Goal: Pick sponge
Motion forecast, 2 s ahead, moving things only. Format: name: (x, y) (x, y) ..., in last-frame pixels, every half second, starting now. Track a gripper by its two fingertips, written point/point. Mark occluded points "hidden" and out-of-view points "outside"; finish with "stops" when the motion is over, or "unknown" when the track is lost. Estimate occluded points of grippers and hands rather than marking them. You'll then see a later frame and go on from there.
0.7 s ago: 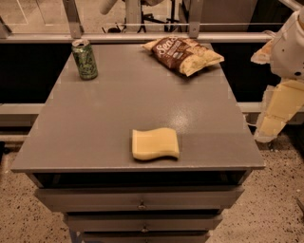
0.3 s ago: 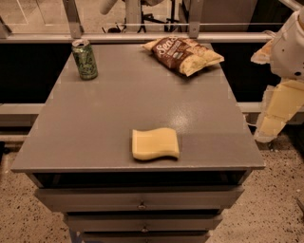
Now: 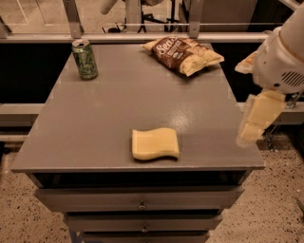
robot gripper: (243, 143)/(237, 69) (203, 157)/(201, 88) (171, 166)/(172, 102) (152, 166)/(155, 112) (149, 152)/(152, 122)

